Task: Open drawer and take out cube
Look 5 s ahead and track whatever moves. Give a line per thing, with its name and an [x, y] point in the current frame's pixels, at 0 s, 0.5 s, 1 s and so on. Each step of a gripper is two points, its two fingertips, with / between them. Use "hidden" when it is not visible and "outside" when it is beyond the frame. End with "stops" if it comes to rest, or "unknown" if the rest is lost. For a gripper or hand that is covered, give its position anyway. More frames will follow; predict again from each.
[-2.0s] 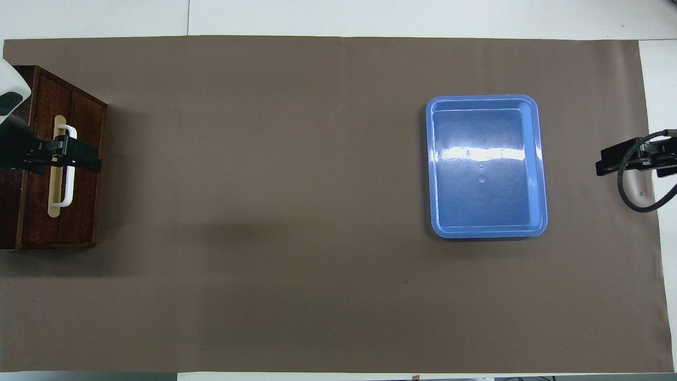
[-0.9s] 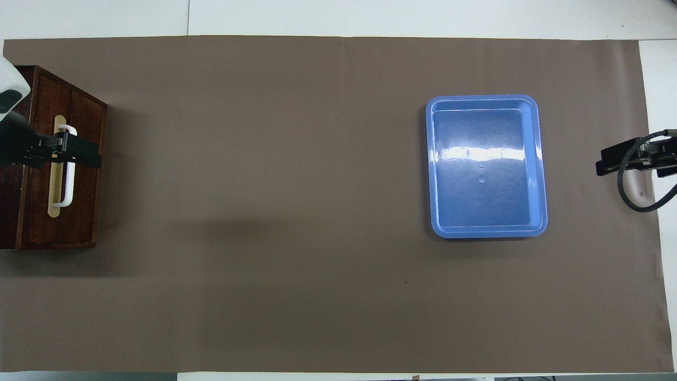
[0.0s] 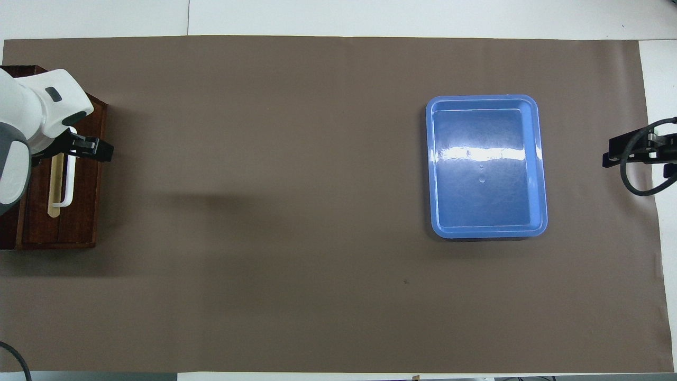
wooden drawer with white handle: [25, 162] [25, 162] [25, 162] [25, 162] [25, 162] [32, 162] [54, 162] [78, 162] stops
robot's left gripper: [100, 154]/[46, 145] [116, 155]/[65, 146] [116, 155]/[67, 146] [113, 160]/[65, 152] [115, 160]/[68, 151] [124, 154]/[78, 146] [158, 151]/[112, 144] [183, 151]/[138, 146] [187, 150]/[142, 146] [165, 126]/[114, 133] [91, 105]/[58, 142]
robot's right gripper: [665, 171]/[607, 161] [604, 167]/[560, 133] [506, 162]/[487, 115] [436, 158]/[430, 110] [420, 159]/[414, 112] [404, 137]/[397, 94] [380, 141]/[374, 97] [372, 146]/[365, 102] stops

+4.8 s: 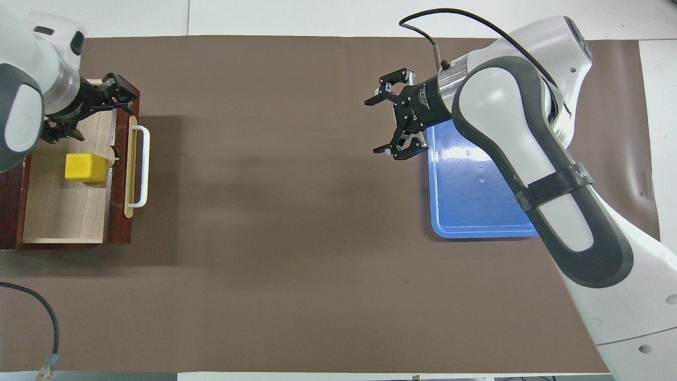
yellow cube: [86, 167] [86, 167] [86, 167] [86, 167] [85, 159] [114, 137] [211, 130] [258, 136] [267, 137] [272, 139] [277, 143]
robot's left gripper: [125, 109]/[80, 134] [60, 107]/[42, 151] [69, 128]/[62, 172] [79, 150]/[74, 192] [75, 154]/[75, 179] [86, 118]/[85, 145] [198, 120]/[202, 147] [243, 125]/[251, 152] [250, 127]/[258, 153] [253, 128]/[261, 153] [261, 134]/[268, 160]
robot's right gripper: [375, 149]/[367, 105] [376, 152]/[368, 108] [377, 155]/[368, 111] [377, 158]/[369, 115] [377, 157]/[369, 115] [376, 155]/[369, 113] [373, 154]/[366, 111] [340, 164]/[332, 121] [316, 168]/[309, 123] [316, 168]/[308, 124] [308, 149]/[296, 106]

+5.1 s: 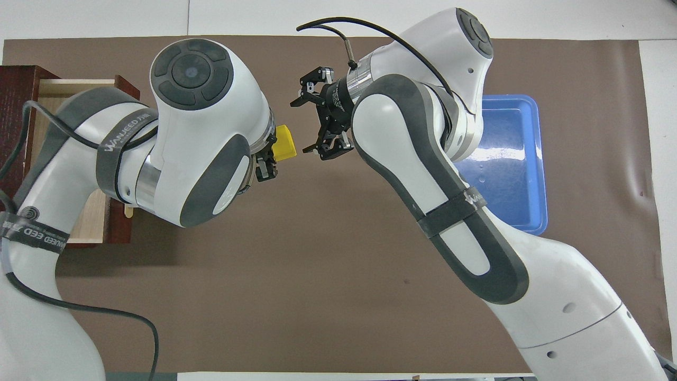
wooden drawer with white handle: [83, 162] [83, 162] [83, 162] [83, 162] [83, 162] [83, 162] [83, 162] [78, 162] [47, 162] [27, 162] [25, 163]
yellow cube: [278, 144] [278, 144] [278, 143] [278, 142] [278, 141] [308, 119] [411, 103] [474, 130] [481, 159] [486, 176] [489, 176]
robot's left gripper: [262, 134]/[269, 160] [262, 134]/[269, 159] [262, 133]/[270, 159] [262, 133]/[270, 158] [262, 132]/[270, 159] [234, 121]/[246, 166] [168, 135]/[170, 177] [125, 139]/[125, 181] [79, 139]/[76, 182] [51, 142]/[46, 185] [52, 143]/[45, 186]
robot's right gripper: [305, 148]/[294, 106] [295, 155]/[282, 113] [291, 157]/[279, 117] [284, 156]/[275, 130] [284, 155]/[276, 129] [313, 133]/[307, 106] [420, 113]/[416, 88] [476, 145]/[474, 123] [484, 179]/[481, 158] [484, 188]/[481, 167] [487, 188]/[484, 166]

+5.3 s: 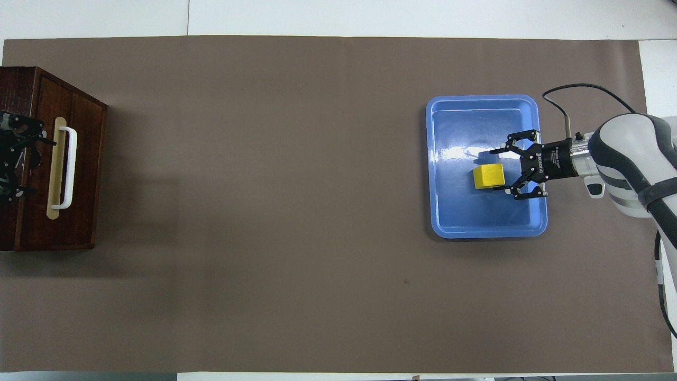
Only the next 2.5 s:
robot's left gripper: [48, 143]/[31, 187] [78, 159]/[35, 191] [94, 183]/[41, 196] [101, 181]/[48, 189] [98, 181]/[42, 185] [86, 180]/[31, 184]
robot's right gripper: [493, 187]/[489, 154] [513, 181]/[503, 137] [570, 181]/[535, 141] [619, 183]/[565, 176] [635, 177]/[579, 180] [635, 180]/[578, 182]

